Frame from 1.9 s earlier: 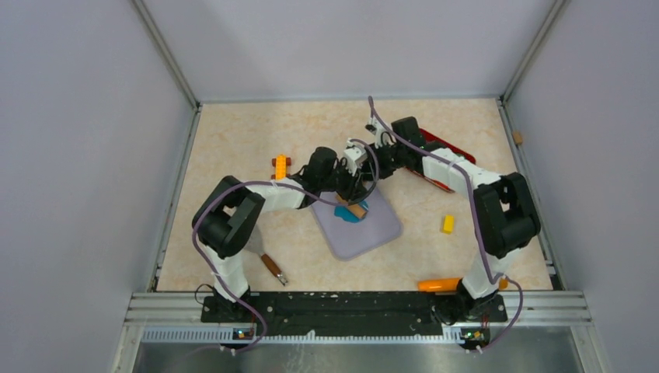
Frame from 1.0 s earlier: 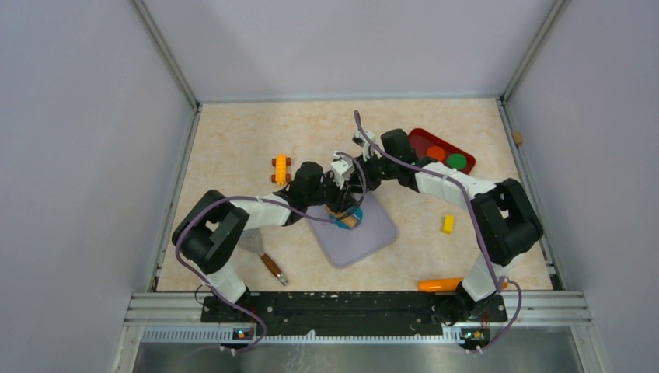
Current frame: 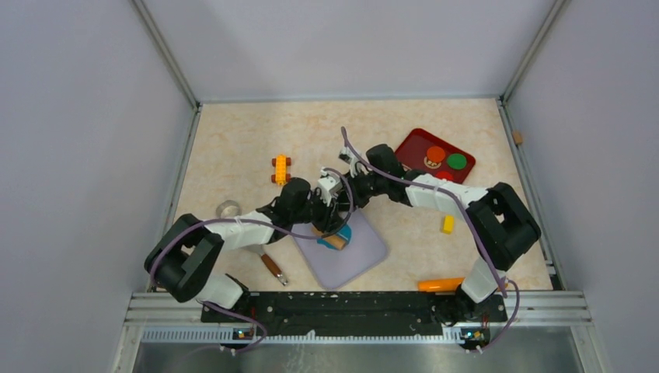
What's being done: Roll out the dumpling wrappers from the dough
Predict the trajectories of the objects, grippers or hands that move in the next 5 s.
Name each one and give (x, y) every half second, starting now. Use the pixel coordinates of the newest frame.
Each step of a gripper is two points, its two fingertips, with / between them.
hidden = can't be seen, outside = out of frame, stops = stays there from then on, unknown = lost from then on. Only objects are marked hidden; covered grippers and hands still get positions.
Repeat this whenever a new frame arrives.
lavender mat: (335, 234) (330, 247) (325, 257) (325, 258) (325, 258) (325, 258) (325, 258) (326, 256) (336, 245) (349, 230) (354, 224)
blue dough: (335, 236) (331, 247) (328, 254) (326, 254) (326, 254) (326, 254) (326, 254) (327, 253) (336, 243) (348, 229) (353, 224)
wooden roller: (341, 222) (335, 234) (329, 244) (321, 243) (358, 205) (391, 193) (411, 201) (414, 200) (419, 204) (422, 205) (424, 203)
robot's left gripper: (341, 219)/(345, 223) (336, 232)/(340, 236) (331, 243)/(335, 246) (323, 243)/(328, 246) (314, 198)/(328, 225) (311, 181)/(319, 193) (304, 204)/(311, 211) (313, 207)/(313, 207) (334, 189)/(334, 189) (360, 181)/(360, 181) (367, 158)/(370, 169)
robot's right gripper: (334, 210)/(338, 207) (329, 222)/(332, 218) (324, 232)/(328, 229) (317, 230)/(320, 227) (353, 197)/(357, 194) (395, 190)/(401, 186) (407, 194)/(412, 191) (412, 190)/(418, 188) (415, 196)/(420, 195) (423, 197)/(428, 199) (426, 197)/(431, 198)

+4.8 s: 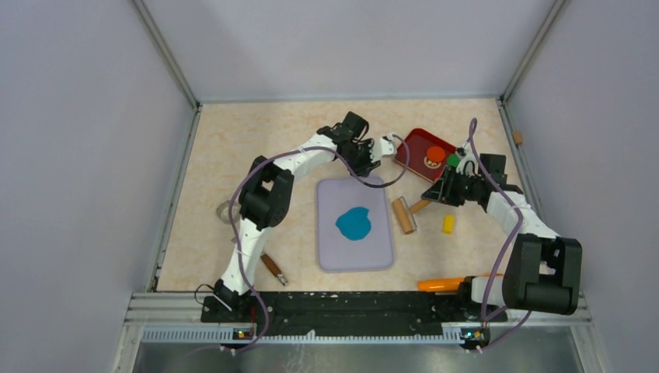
metal ring cutter: (229, 211) (229, 211) (229, 211) (229, 211) (229, 211) (229, 211) (229, 211) (229, 209) (252, 194) (306, 190) (342, 200)
robot's left gripper: (366, 169)/(367, 176) (355, 137)/(371, 157) (324, 153)/(348, 164) (279, 163)/(306, 173) (229, 171)/(249, 176) (210, 196)/(221, 195) (214, 207)/(222, 207) (217, 210)/(219, 210) (228, 200)/(228, 200) (308, 185)/(308, 185) (340, 196)/(340, 196)
robot's right gripper: (425, 196)/(431, 198) (426, 197)/(432, 198) (433, 192)/(445, 194) (447, 196)/(471, 196) (445, 183)/(468, 182) (441, 182)/(462, 181) (441, 181)/(461, 180) (440, 181)/(461, 180) (439, 180)/(457, 180) (389, 181)/(397, 180) (368, 182)/(376, 184)

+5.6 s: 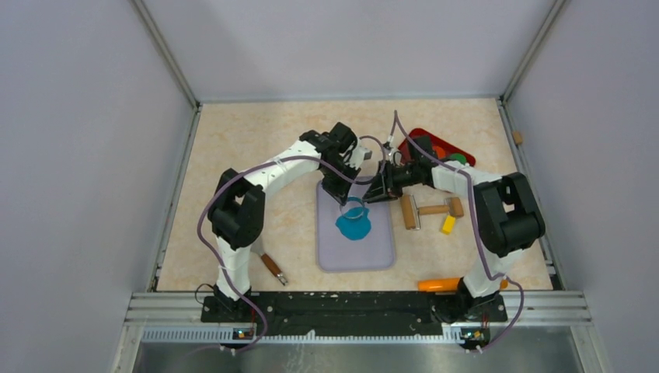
robot's left gripper: (345, 204)/(345, 204) (347, 213)/(347, 213) (348, 216)/(348, 216) (348, 216)/(348, 216) (347, 218)/(347, 218) (345, 217)/(347, 218) (334, 212)/(345, 217) (336, 218)/(342, 218) (342, 223)/(345, 223) stops
robot's right gripper: (363, 199)/(366, 201) (365, 214)/(367, 214) (369, 221)/(370, 221) (367, 221)/(370, 222) (367, 221)/(370, 221) (365, 223)/(368, 224) stops

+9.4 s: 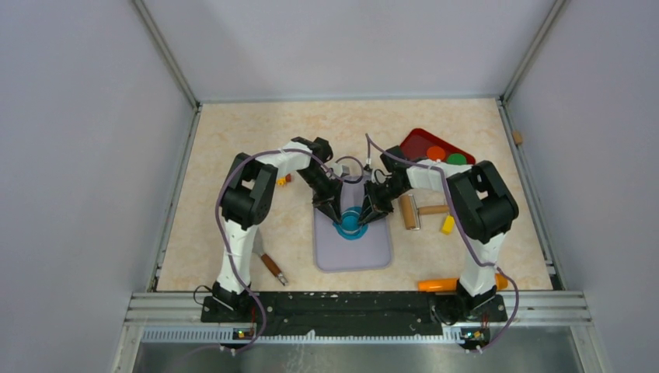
robot's left gripper: (340, 222)/(340, 222) (336, 210)/(342, 210) (317, 182)/(325, 183) (304, 179)/(313, 181) (280, 181)/(291, 180) (277, 183)/(288, 182) (279, 182)/(290, 181) (286, 189)/(296, 187) (320, 205)/(326, 214) (350, 218)/(350, 226) (353, 224)/(351, 232)
robot's right gripper: (358, 224)/(360, 225) (355, 213)/(362, 214) (366, 199)/(371, 195) (349, 211)/(347, 190) (356, 221)/(345, 199) (358, 226)/(347, 205) (357, 232)/(346, 210) (353, 229)/(345, 204) (357, 198)/(359, 189) (351, 201)/(353, 192) (349, 214)/(350, 205)

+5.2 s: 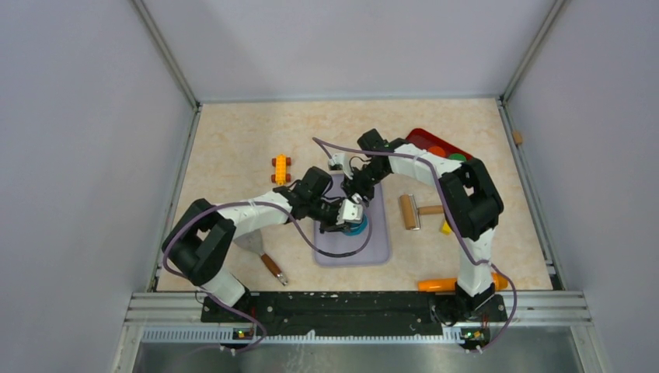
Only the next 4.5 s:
metal ring cutter: (350, 219) (350, 219) (350, 219) (350, 219) (350, 219) (350, 219) (349, 220) (343, 219) (339, 213) (338, 210)
robot's left gripper: (351, 229)/(351, 232) (351, 230)/(351, 231) (353, 229)/(353, 229) (352, 230)/(352, 230) (352, 229)/(352, 229) (353, 232)/(353, 232) (356, 232)/(356, 232) (349, 227)/(350, 235) (322, 189)/(327, 197) (321, 186)/(330, 192)
robot's right gripper: (348, 212)/(350, 204) (350, 214)/(350, 209) (350, 211)/(350, 211) (350, 211)/(350, 211) (351, 211)/(351, 211) (351, 211)/(351, 211) (350, 211)/(350, 211) (343, 211)/(344, 208) (347, 200)/(348, 197) (371, 171)/(373, 168)

